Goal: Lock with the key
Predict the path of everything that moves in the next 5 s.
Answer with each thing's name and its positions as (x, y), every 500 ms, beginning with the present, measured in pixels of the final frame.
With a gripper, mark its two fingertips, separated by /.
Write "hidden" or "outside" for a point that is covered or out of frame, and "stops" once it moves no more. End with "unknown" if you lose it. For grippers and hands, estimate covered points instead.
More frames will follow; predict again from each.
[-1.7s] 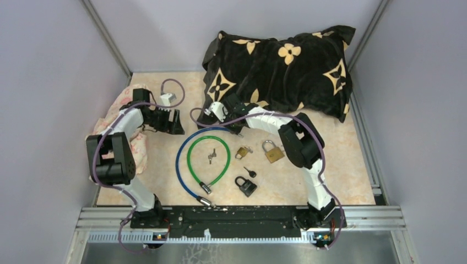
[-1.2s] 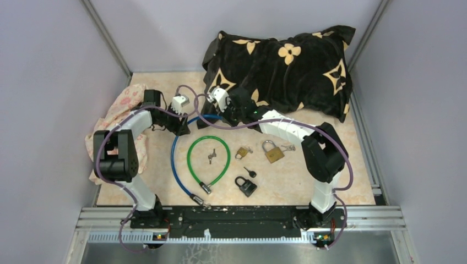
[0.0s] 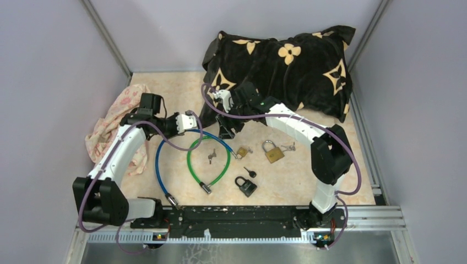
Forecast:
blue cable lock: (187, 161) (188, 161) (190, 160) (205, 146) (215, 129) (216, 106) (212, 104) (197, 108) (159, 105) (139, 106) (152, 122)
keys of the blue cable lock: (180, 210) (180, 210) (180, 210) (189, 194) (199, 176) (212, 153) (211, 156) (211, 159) (205, 151) (195, 142) (196, 151)
robot's left gripper: (184, 132)/(184, 133) (184, 134)/(185, 135) (185, 130)/(188, 141) (175, 133)/(187, 150) (179, 136)/(191, 154) (193, 147)/(200, 164) (193, 140)/(202, 152) (203, 147)/(204, 150) (174, 122)/(174, 122) (165, 121)/(165, 121) (173, 139)/(173, 140)
robot's right gripper: (219, 138)/(225, 129) (216, 144)/(219, 139) (220, 144)/(220, 143) (234, 123)/(235, 122) (245, 110)/(246, 109) (246, 87)/(247, 85) (241, 80)/(242, 78) (238, 85)/(238, 83) (173, 98)/(174, 97) (160, 103)/(161, 102) (190, 112)/(190, 110)

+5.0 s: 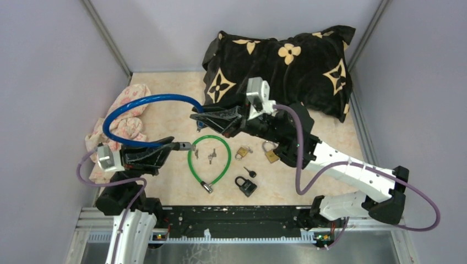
blue cable lock: (152, 122) (126, 123) (119, 125) (115, 125) (112, 125) stops
keys of the blue cable lock: (196, 151) (185, 143) (183, 144) (180, 144) (179, 144) (177, 141) (176, 138) (178, 140) (177, 139) stops
robot's left gripper: (172, 138)/(173, 140) (153, 130)/(153, 131) (146, 129)/(146, 131) (143, 131)/(143, 133) stops
robot's right gripper: (190, 112)/(191, 110) (169, 121)/(169, 119) (162, 123)/(162, 121) (157, 120)/(157, 118) (152, 124)/(152, 122) (153, 134)/(155, 116) (174, 137)/(176, 110) (175, 139)/(177, 125) (186, 146)/(199, 120) (173, 144)/(178, 133) (175, 132)/(175, 131)

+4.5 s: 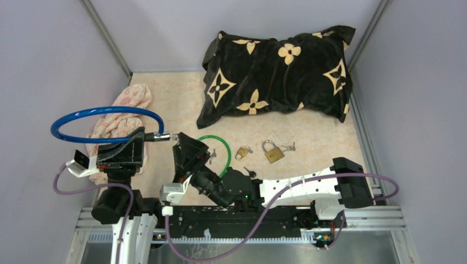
blue cable lock: (110, 125) (110, 127) (108, 123) (110, 127) (110, 128) (110, 129) (111, 129) (113, 126) (114, 112) (116, 101) (121, 98)
robot's left gripper: (141, 128)/(141, 130) (141, 129)/(141, 130) (140, 129)/(141, 130) (142, 130)/(142, 131) (142, 131)/(142, 132) (142, 131)/(142, 133) (142, 131)/(142, 133) (143, 129)/(143, 130) (138, 119)/(138, 120) (145, 115)/(144, 116) (148, 116)/(148, 116)
robot's right gripper: (173, 145)/(178, 134) (175, 132)/(175, 130) (173, 133)/(174, 129) (180, 144)/(187, 111) (182, 135)/(184, 122) (178, 136)/(176, 129) (175, 140)/(174, 136) (173, 142)/(172, 140) (166, 134)/(166, 133) (169, 131)/(169, 131) (174, 148)/(176, 117)

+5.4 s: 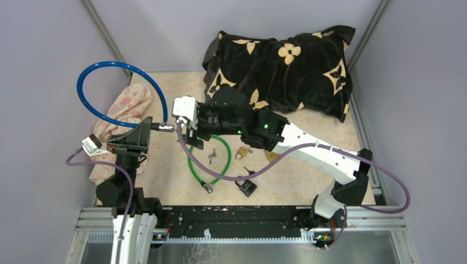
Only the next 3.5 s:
blue cable lock: (124, 96) (124, 96) (125, 96) (130, 94) (149, 123) (166, 150) stops
keys of the blue cable lock: (180, 131) hidden hidden (233, 134) hidden hidden (167, 160) (167, 160)
robot's left gripper: (149, 116)/(149, 117) (149, 117)/(149, 117) (149, 117)/(149, 117) (154, 117)/(154, 117) (173, 149)/(173, 148) (167, 172)/(171, 154) (158, 167)/(163, 148) (140, 134)/(159, 128)
robot's right gripper: (177, 139)/(179, 118) (172, 138)/(173, 125) (175, 132)/(175, 130) (223, 135)/(223, 135) (226, 137)/(226, 136) (174, 139)/(175, 139) (162, 151)/(175, 141) (257, 105)/(277, 101)

